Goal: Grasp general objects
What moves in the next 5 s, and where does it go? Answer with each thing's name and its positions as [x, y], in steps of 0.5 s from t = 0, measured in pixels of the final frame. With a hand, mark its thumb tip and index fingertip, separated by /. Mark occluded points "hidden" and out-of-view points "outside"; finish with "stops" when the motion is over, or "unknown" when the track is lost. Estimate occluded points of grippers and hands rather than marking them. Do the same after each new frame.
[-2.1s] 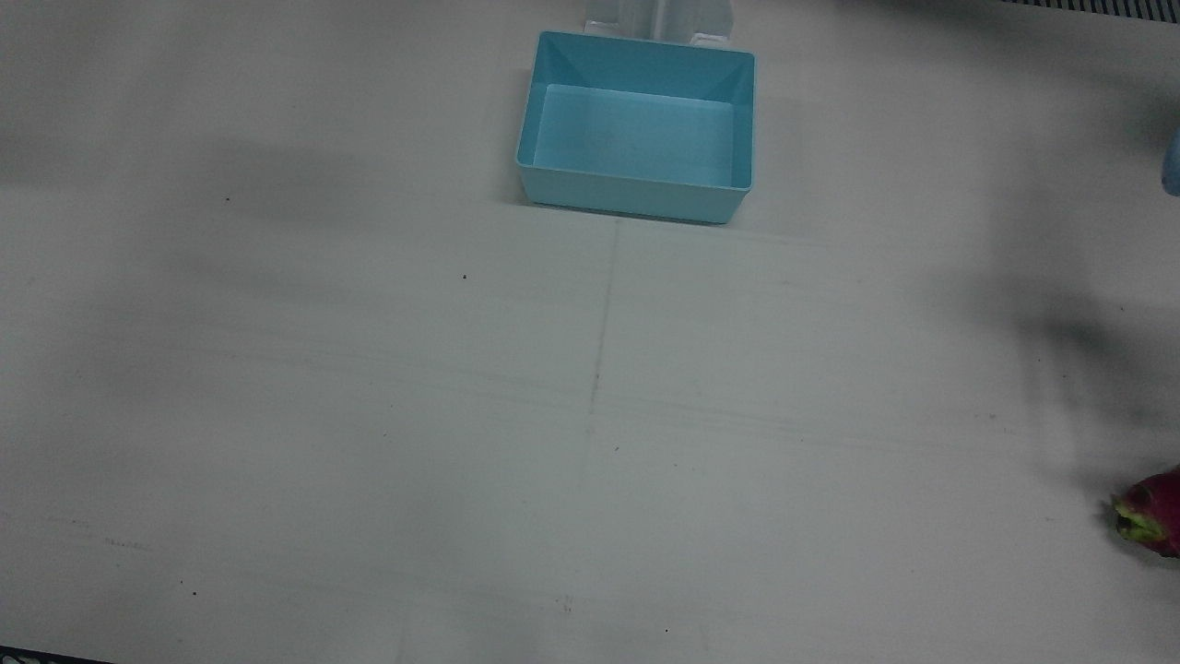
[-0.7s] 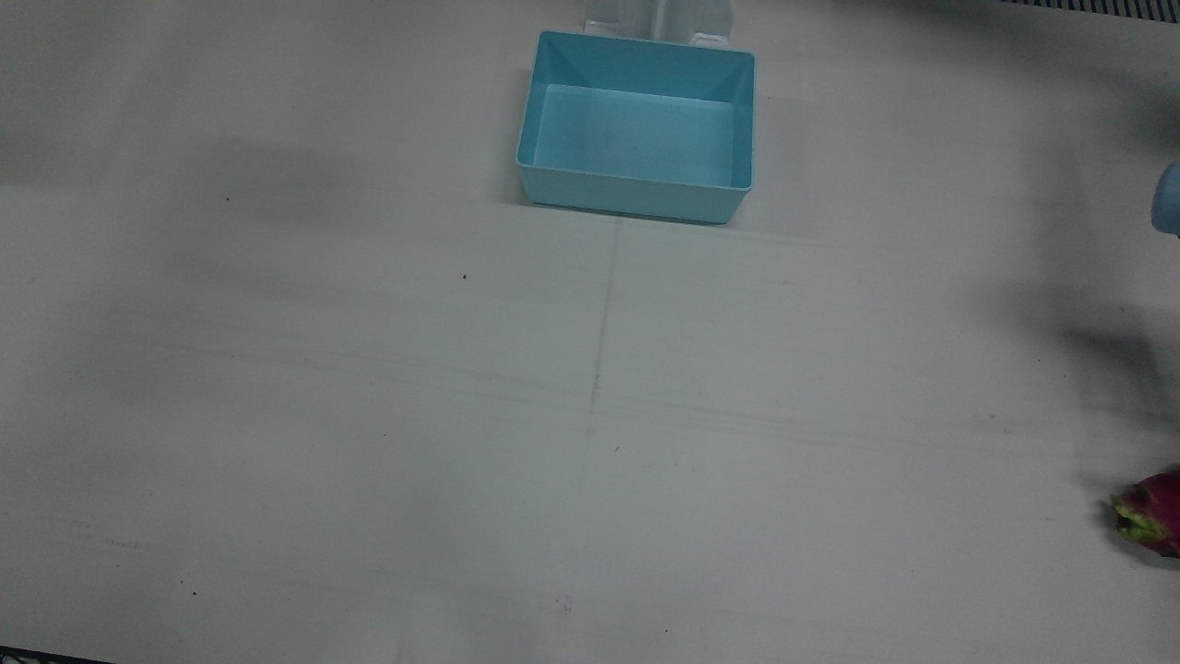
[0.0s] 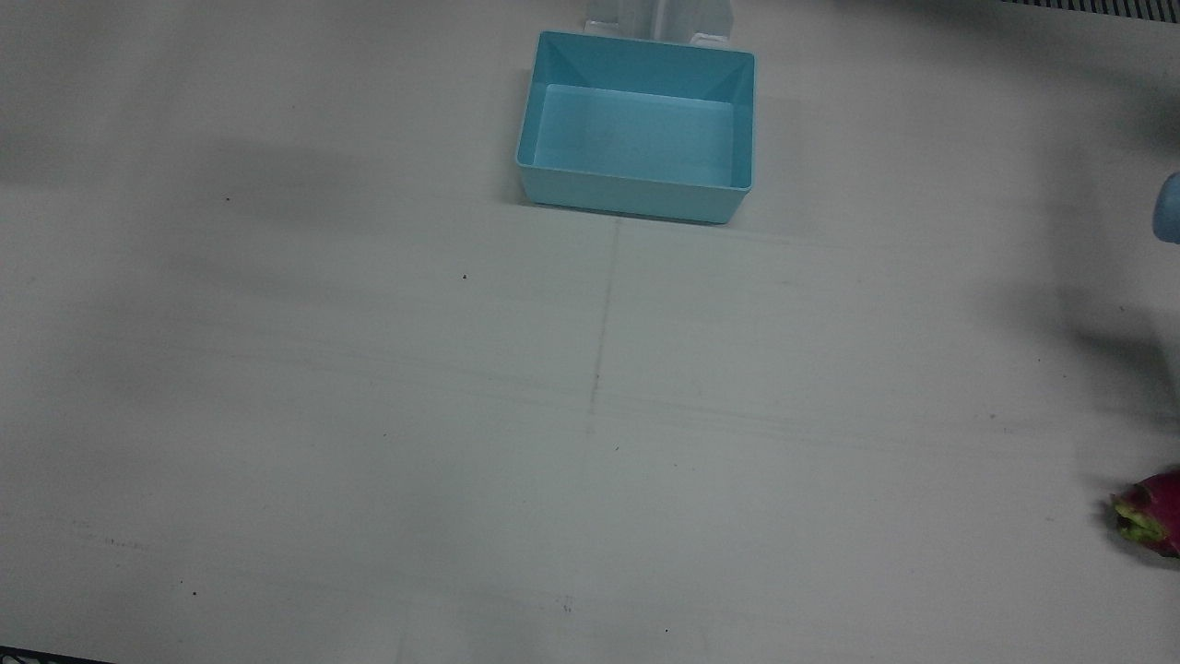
white five-fingered robot hand: outside outside outside [1166, 439]/[1178, 581] [1163, 439]/[1178, 581] [1160, 439]/[1178, 581] [1154, 438]/[1178, 579] [1149, 437]/[1178, 578] [1145, 439]/[1178, 576] stops

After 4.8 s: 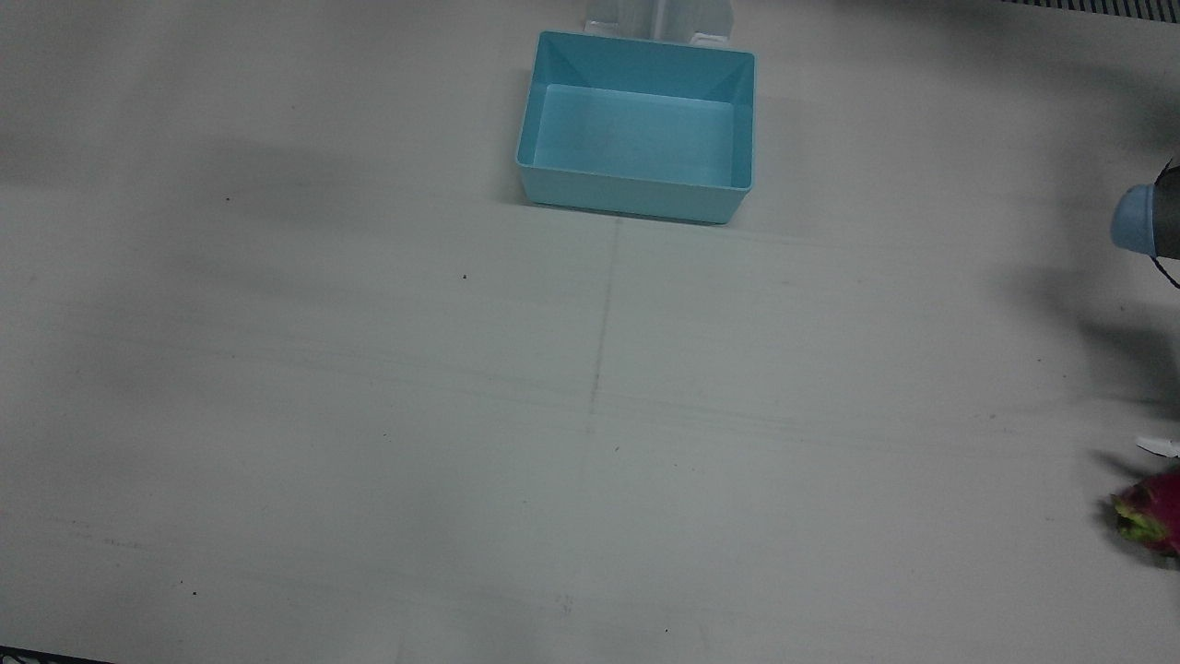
pink dragon fruit: [1162, 513] [1163, 510] [1165, 507] [1164, 496] [1161, 480] [1142, 453] [1110, 416] [1077, 379] [1019, 219] [901, 94] [716, 30]
white five-fingered robot hand: [1139, 443]/[1178, 574] [1144, 453]/[1178, 564] [1148, 464]/[1178, 554] [1152, 450]/[1178, 541] [1155, 416]/[1176, 526] [1141, 376]/[1152, 500] [1113, 330]/[1108, 465] [1086, 284]/[1065, 430] [1050, 124]/[995, 259] [933, 22]/[859, 118] [721, 6]/[648, 32]

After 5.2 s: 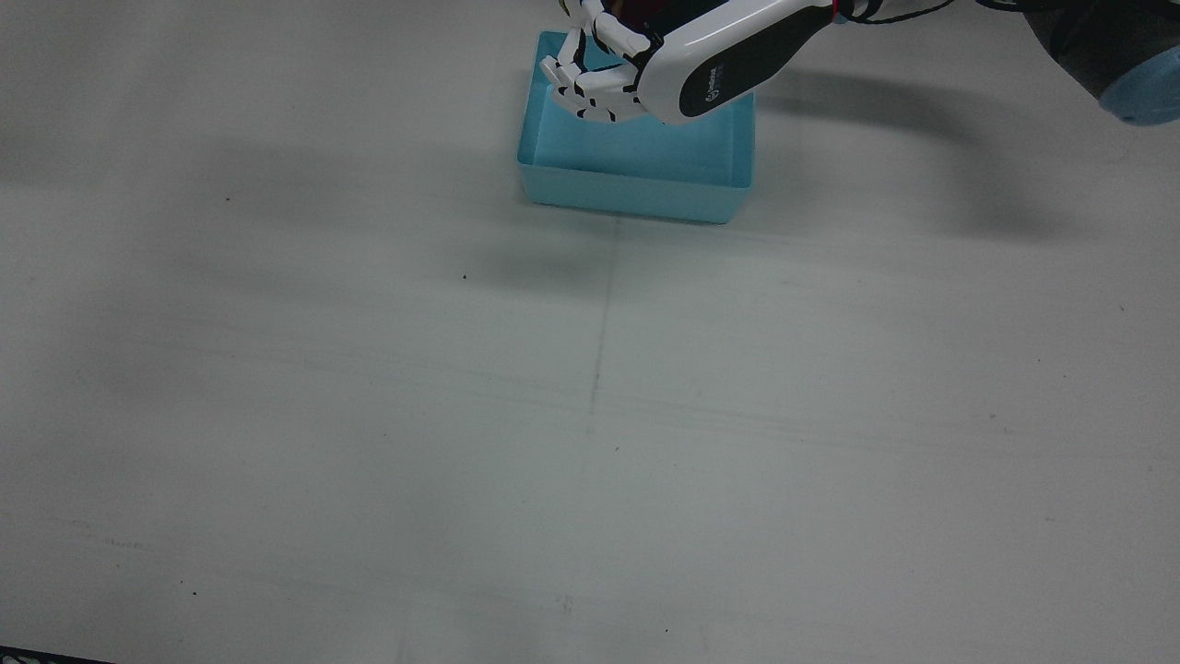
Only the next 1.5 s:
pink dragon fruit: [647, 6] hidden hidden [573, 87]
white five-fingered robot hand: [642, 0]/[570, 0] [599, 0]/[528, 9] [567, 0]/[494, 23] [555, 0]/[476, 42]

